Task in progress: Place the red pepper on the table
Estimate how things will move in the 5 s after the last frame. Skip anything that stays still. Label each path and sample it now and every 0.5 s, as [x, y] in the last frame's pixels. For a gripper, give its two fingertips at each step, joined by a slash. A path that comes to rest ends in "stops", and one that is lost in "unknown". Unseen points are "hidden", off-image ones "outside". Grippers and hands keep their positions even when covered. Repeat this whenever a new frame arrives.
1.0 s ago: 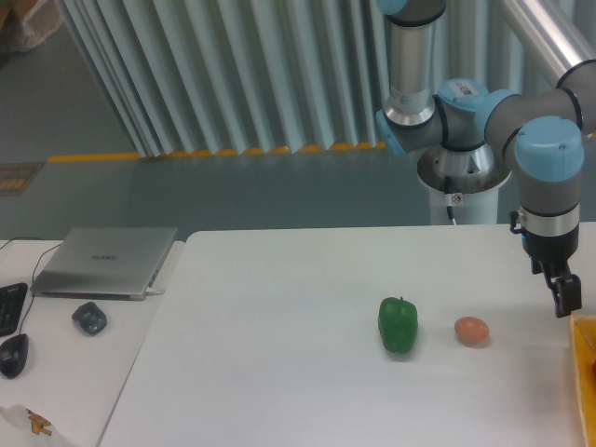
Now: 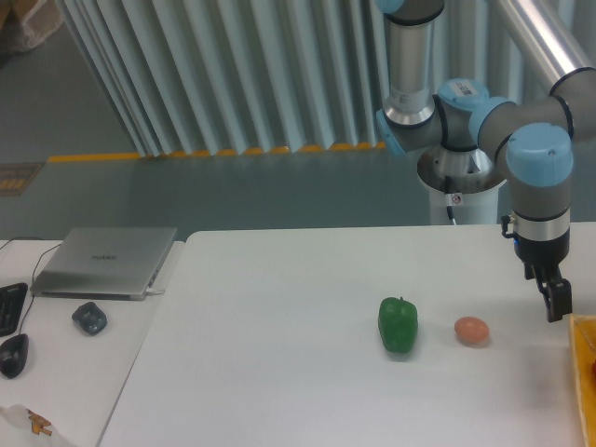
gripper: [556, 318]/[533, 279] [554, 324]/[531, 287] [569, 323]/[544, 287] outside/[580, 304] outside outside outside outside outside outside outside

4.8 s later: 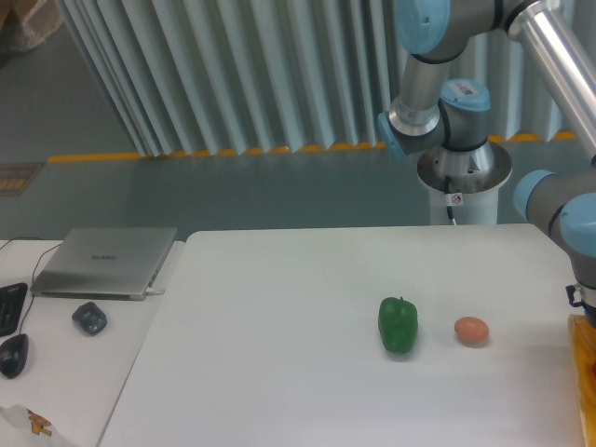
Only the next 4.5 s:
red pepper: hidden hidden hidden hidden [594, 353] [582, 343] [555, 340] [526, 341] [491, 346] [464, 354]
gripper: outside outside outside outside outside [590, 351]/[574, 332] [566, 347]/[550, 329] [525, 348]/[509, 330] [499, 352]/[484, 335] [464, 360]/[451, 344]

